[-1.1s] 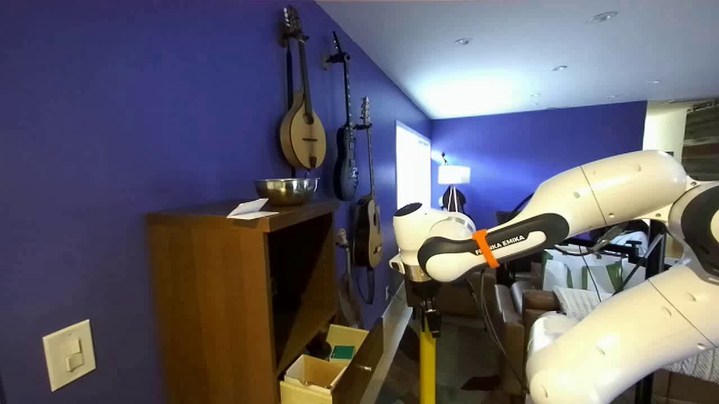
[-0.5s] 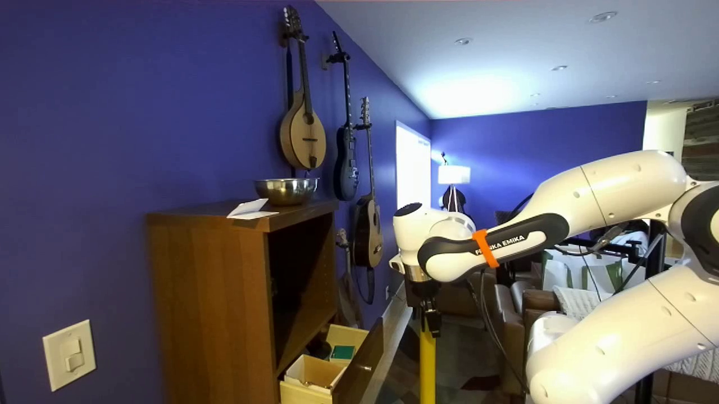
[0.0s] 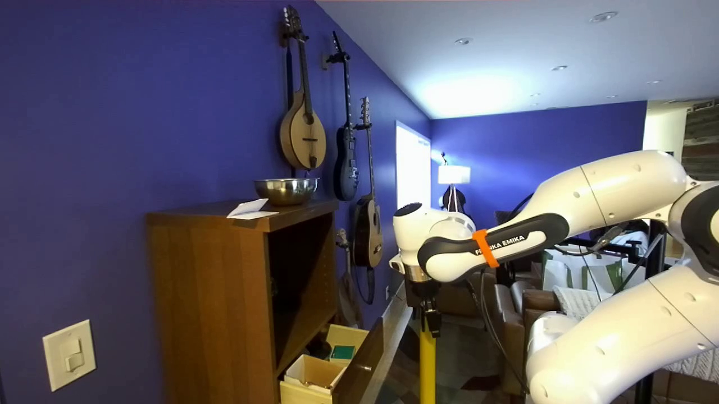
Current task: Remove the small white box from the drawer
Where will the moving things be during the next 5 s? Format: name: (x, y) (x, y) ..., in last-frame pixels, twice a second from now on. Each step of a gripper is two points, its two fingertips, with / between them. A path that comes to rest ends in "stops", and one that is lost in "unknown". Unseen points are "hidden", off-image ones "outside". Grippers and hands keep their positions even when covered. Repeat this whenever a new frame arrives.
small white box: (316, 382) (316, 382) (316, 382) (316, 382) (316, 382) (316, 382) (316, 381) (317, 378) (320, 376) (323, 371) (325, 361)
gripper: (432, 310)/(436, 333) (407, 301)/(406, 325) (361, 307)/(352, 331) (355, 331)/(342, 351) (347, 340)/(332, 360) (341, 354)/(329, 369) (332, 364)/(329, 368) (331, 364)/(331, 365) (336, 361)/(335, 362) (336, 356)/(335, 357) (339, 347)/(339, 347)

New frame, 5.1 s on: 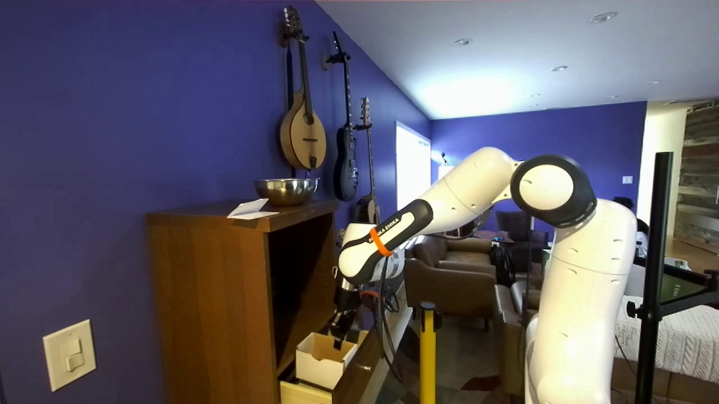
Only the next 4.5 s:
small white box: (326, 360) (329, 343) (321, 321) (311, 315) (302, 309) (294, 311) (289, 319) stops
gripper: (340, 345)/(339, 346) (343, 328)/(342, 329) (337, 308)/(336, 309) (328, 301)/(327, 301) (318, 295)/(317, 295) (304, 296)/(303, 297) (299, 297)/(295, 299) (307, 291)/(294, 297) (335, 293)/(318, 300) (381, 301)/(373, 306)

